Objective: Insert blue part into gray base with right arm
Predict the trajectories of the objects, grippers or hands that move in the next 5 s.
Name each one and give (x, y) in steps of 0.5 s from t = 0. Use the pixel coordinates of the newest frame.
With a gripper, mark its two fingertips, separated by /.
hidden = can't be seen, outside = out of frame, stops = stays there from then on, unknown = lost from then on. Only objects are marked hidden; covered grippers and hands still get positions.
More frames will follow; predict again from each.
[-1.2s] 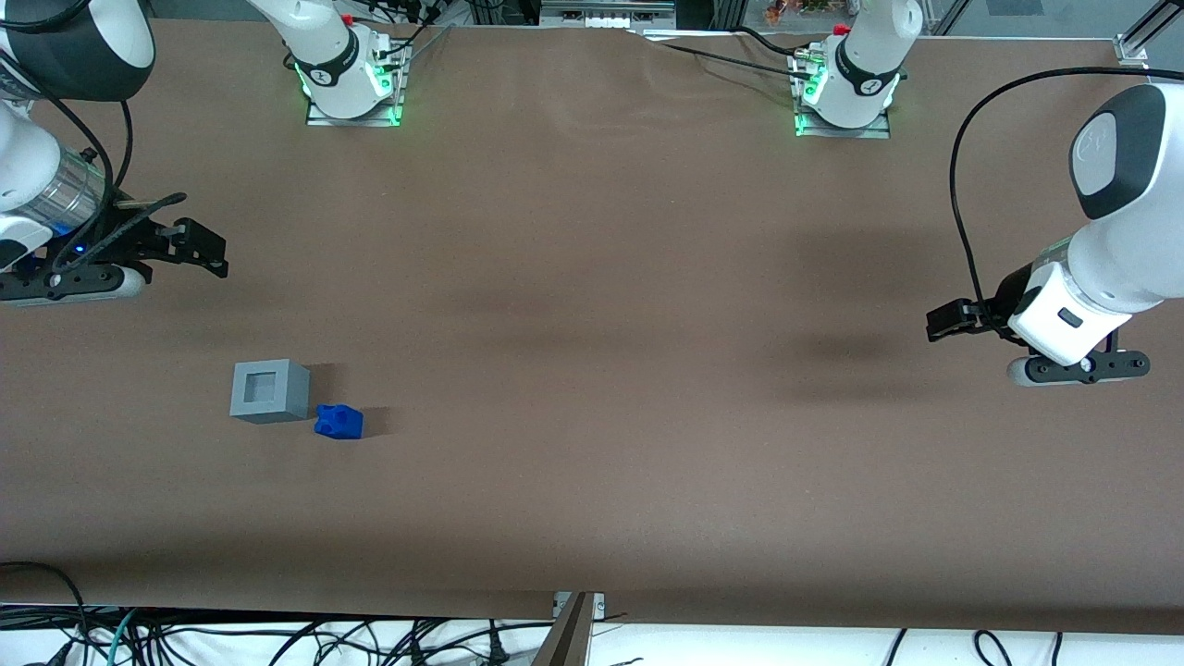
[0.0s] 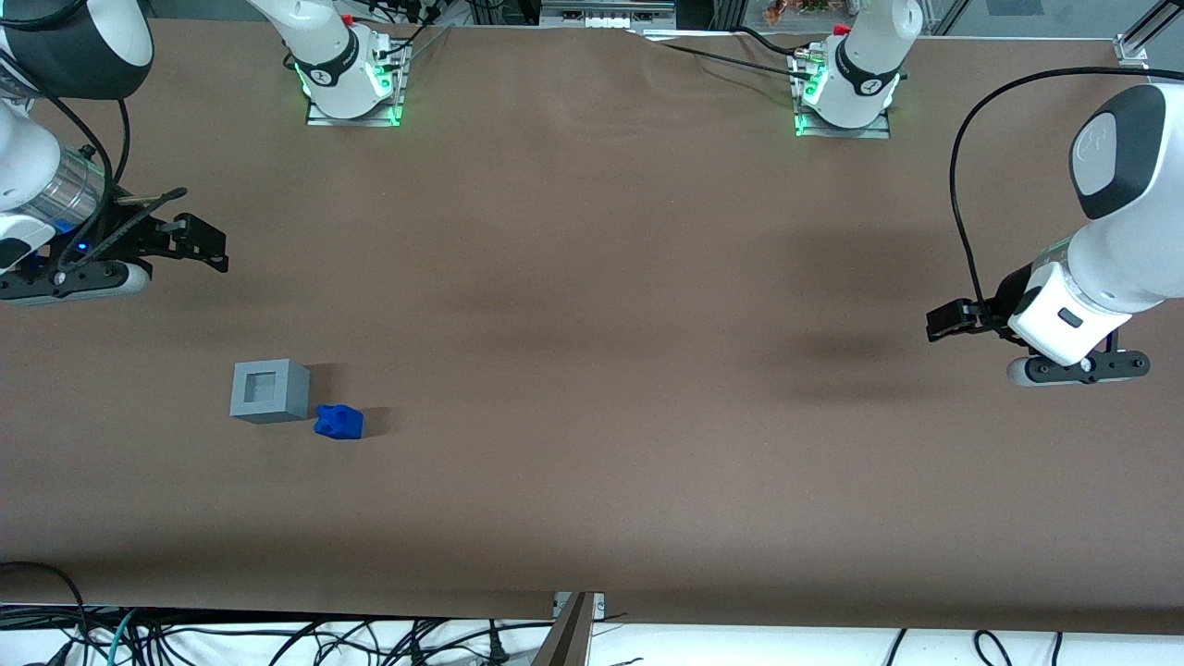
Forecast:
blue part: (339, 422) (339, 422) (339, 422) (339, 422) (339, 422) (339, 422) (339, 422) (339, 422) (338, 422) (283, 404) (228, 387)
gripper: (153, 275)/(222, 266) (153, 274)/(222, 265) (154, 272)/(223, 264) (156, 274)/(224, 265) (216, 351)/(276, 342) (288, 398)/(340, 392) (301, 410)/(353, 402) (307, 416)/(353, 410) (321, 418)/(352, 414) (314, 413)/(342, 409) (209, 383)/(240, 375)

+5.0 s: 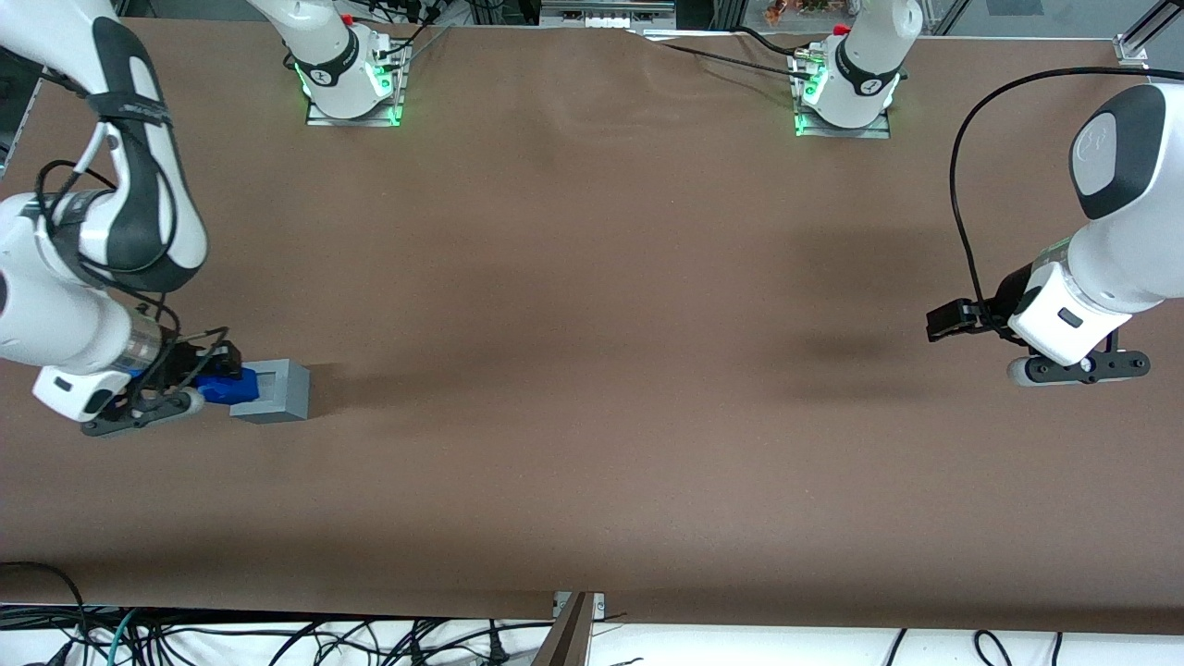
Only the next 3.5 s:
gripper: (208, 383)/(239, 375) (220, 372)/(248, 365) (224, 371)/(253, 366) (227, 379)/(255, 374) (227, 385)/(256, 380) (224, 385)/(265, 381) (180, 365)/(240, 357) (107, 292)/(179, 281)

